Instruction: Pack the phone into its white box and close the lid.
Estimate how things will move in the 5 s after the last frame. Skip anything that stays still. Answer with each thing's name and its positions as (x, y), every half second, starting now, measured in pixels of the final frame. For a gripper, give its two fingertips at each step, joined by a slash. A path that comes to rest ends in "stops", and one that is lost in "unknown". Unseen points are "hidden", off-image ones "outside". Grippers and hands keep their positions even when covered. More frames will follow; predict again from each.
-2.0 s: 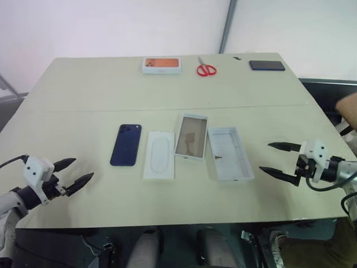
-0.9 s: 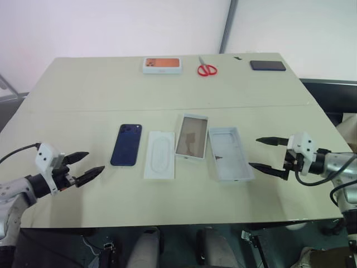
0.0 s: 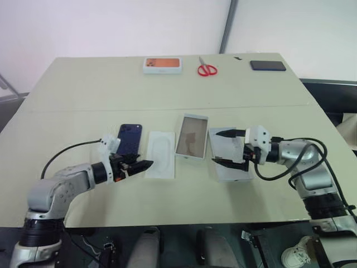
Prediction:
white insert tray: (160, 155) (161, 155) (162, 155) (163, 155) (163, 156) (161, 145) (160, 136) (159, 127) (169, 137) (176, 144) (177, 147)
white box base with brown interior: (192, 137) (192, 137) (192, 137) (194, 137) (194, 138) (189, 141) (183, 146) (175, 154) stops
left gripper: (153, 161)/(141, 155) (163, 160)/(147, 157) (156, 162)/(152, 162) (156, 161)/(153, 162) (155, 162)/(152, 164) (152, 152)/(150, 154) (151, 144)/(149, 146) (151, 136)/(148, 138) (161, 145)/(158, 148) (166, 151)/(165, 153) (165, 147)/(160, 148)
right gripper: (211, 159)/(215, 134) (210, 156)/(214, 131) (209, 155)/(214, 129) (209, 154)/(214, 128) (209, 152)/(214, 127) (197, 159)/(201, 141) (183, 167)/(185, 157) (170, 179)/(171, 176) (195, 173)/(197, 159) (206, 165)/(209, 146) (191, 146)/(195, 132)

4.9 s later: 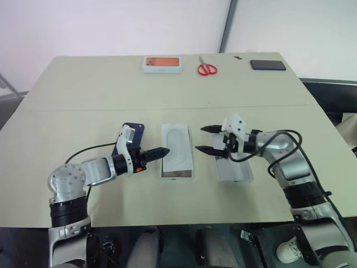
dark blue phone: (128, 144) (128, 144) (128, 144) (128, 144) (128, 144) (127, 144) (130, 145) (135, 146) (140, 147) (139, 146) (135, 147)
white insert tray: (177, 147) (177, 147) (178, 150) (176, 154) stops
left gripper: (170, 150)/(167, 152) (143, 137)/(131, 133) (135, 141)/(121, 133) (134, 139)/(121, 131) (131, 139)/(119, 133) (120, 137)/(117, 138) (124, 140)/(121, 142) (131, 144)/(128, 146) (138, 147)/(134, 149) (147, 146)/(142, 149) (145, 146)/(141, 149)
right gripper: (195, 147)/(200, 129) (175, 143)/(176, 142) (172, 158)/(173, 156) (168, 165)/(169, 162) (166, 148)/(167, 146) (146, 145)/(147, 142) (144, 146)/(145, 143) (147, 148)/(147, 145) (150, 150)/(151, 146) (150, 151)/(150, 147) (147, 151)/(148, 147)

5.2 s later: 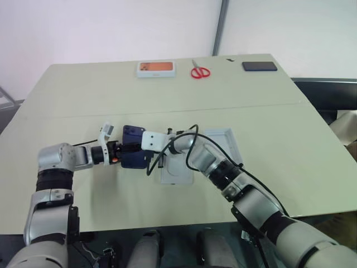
dark blue phone: (134, 147) (134, 148) (131, 144) (125, 138) (128, 138) (131, 139) (133, 139) (136, 137) (138, 137) (151, 138) (164, 141)
white insert tray: (177, 157) (177, 157) (177, 157) (177, 157) (177, 157) (177, 156) (175, 154) (170, 150) (166, 145) stops
white box base with brown interior: (177, 158) (177, 158) (177, 158) (177, 158) (177, 158) (177, 158) (175, 155) (170, 151) (166, 147) stops
left gripper: (143, 146)/(139, 149) (140, 148)/(137, 151) (137, 146)/(134, 150) (133, 142)/(130, 146) (135, 142)/(132, 146) (138, 143)/(135, 146) (140, 144)/(137, 147) (142, 142)/(138, 146) (145, 141)/(142, 145) (157, 143)/(153, 146) (169, 144)/(165, 147)
right gripper: (146, 151)/(147, 147) (146, 151)/(146, 147) (142, 147)/(143, 142) (136, 142)/(137, 132) (165, 176)/(165, 154) (173, 189)/(172, 170) (170, 181)/(170, 171) (164, 177)/(165, 166) (160, 176)/(163, 156) (178, 161)/(182, 139) (193, 159)/(197, 137)

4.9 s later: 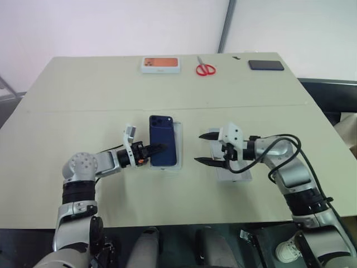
dark blue phone: (163, 141) (166, 140) (167, 143) (167, 145) (169, 145) (192, 147) (210, 152) (210, 154) (209, 152) stops
white box base with brown interior: (166, 146) (166, 146) (166, 146) (167, 146) (169, 146) (192, 148) (211, 153) stops
white box lid with phone picture: (229, 155) (229, 155) (229, 155) (230, 155) (231, 155) (249, 155) (260, 157) (261, 156) (261, 156) (261, 156) (268, 154)
left gripper: (168, 146)/(165, 149) (172, 135)/(168, 139) (165, 138)/(162, 141) (154, 142)/(152, 143) (155, 144)/(154, 146) (177, 146)/(176, 148) (195, 154)/(194, 155) (195, 151)/(194, 153) (194, 151)/(193, 152) (192, 150)/(191, 151) (184, 133)/(182, 135)
right gripper: (194, 159)/(198, 137) (190, 160)/(195, 138) (186, 158)/(191, 136) (185, 153)/(188, 138) (186, 144)/(187, 142) (206, 148)/(208, 146) (224, 149)/(224, 147) (225, 155)/(226, 153) (224, 153)/(225, 151) (222, 150)/(223, 149) (230, 136)/(231, 135)

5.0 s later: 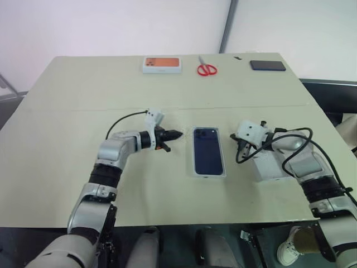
white box lid with phone picture: (268, 154) (268, 154) (266, 154) (264, 155) (262, 153) (259, 151) (240, 125) (196, 123) (183, 128) (178, 130) (175, 128)
left gripper: (184, 133)/(182, 135) (168, 130)/(161, 125) (163, 142)/(155, 131) (157, 154)/(148, 137) (159, 158)/(150, 140) (161, 161)/(153, 142) (161, 156)/(152, 138) (161, 142)/(150, 128) (161, 139)/(149, 126) (163, 139)/(151, 126) (167, 139)/(156, 128)
right gripper: (230, 136)/(231, 135) (230, 146)/(236, 133) (236, 154)/(246, 145) (242, 161)/(255, 157) (242, 160)/(252, 156) (246, 159)/(250, 155) (228, 131)/(233, 129) (189, 127)/(193, 127) (177, 132)/(181, 132) (171, 134)/(176, 134) (172, 130)/(177, 130)

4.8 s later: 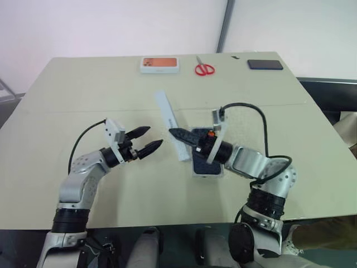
white box lid with phone picture: (172, 126) (180, 132) (188, 138) (195, 141) (197, 144) (201, 146) (206, 146) (208, 148) stops
left gripper: (163, 140)/(151, 127) (172, 138)/(164, 130) (181, 137)/(177, 133) (187, 135)/(185, 133) (179, 136)/(178, 135) (182, 141)/(180, 140) (189, 145)/(188, 143) (191, 146)/(189, 145) (192, 147)/(190, 146) (190, 146)/(189, 145) (194, 139)/(193, 137)
right gripper: (168, 130)/(173, 130) (178, 130)/(182, 130) (188, 131)/(192, 130) (203, 125)/(206, 125) (217, 130)/(219, 129) (221, 134)/(222, 132) (221, 138)/(222, 136) (223, 141)/(224, 140) (224, 143)/(225, 142) (225, 145)/(226, 144) (219, 142)/(220, 140)

